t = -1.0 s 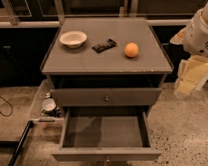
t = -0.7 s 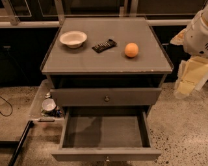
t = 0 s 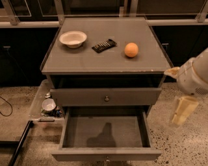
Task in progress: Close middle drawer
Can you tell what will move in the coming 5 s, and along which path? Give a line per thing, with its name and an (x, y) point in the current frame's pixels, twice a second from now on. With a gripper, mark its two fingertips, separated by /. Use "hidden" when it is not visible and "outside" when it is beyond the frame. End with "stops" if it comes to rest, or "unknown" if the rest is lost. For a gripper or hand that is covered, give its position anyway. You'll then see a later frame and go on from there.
robot gripper with yellow fingers: (164, 73)/(174, 125) (161, 93)/(168, 136) (158, 107)/(163, 136) (156, 118)/(158, 130) (152, 128)/(153, 133) (146, 136)/(147, 140) (141, 147)/(142, 150) (137, 156)/(138, 159) (134, 160)/(135, 163) (132, 160)/(133, 163) (132, 160)/(133, 163)

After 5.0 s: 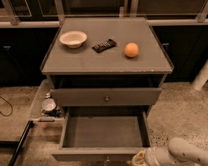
gray drawer with metal knob: (107, 134) (107, 132) (107, 126) (106, 120) (106, 117) (106, 112) (106, 107) (106, 107) (106, 107) (106, 105) (106, 104)
robot gripper with yellow fingers: (132, 160)/(133, 163) (132, 157)/(134, 164) (132, 146)/(136, 165) (130, 140)/(132, 154) (130, 137)/(130, 139) (130, 134)/(131, 136) (131, 131)/(132, 133) (130, 129)/(131, 134) (127, 121)/(129, 135) (129, 117)/(133, 141) (129, 118)/(136, 148)

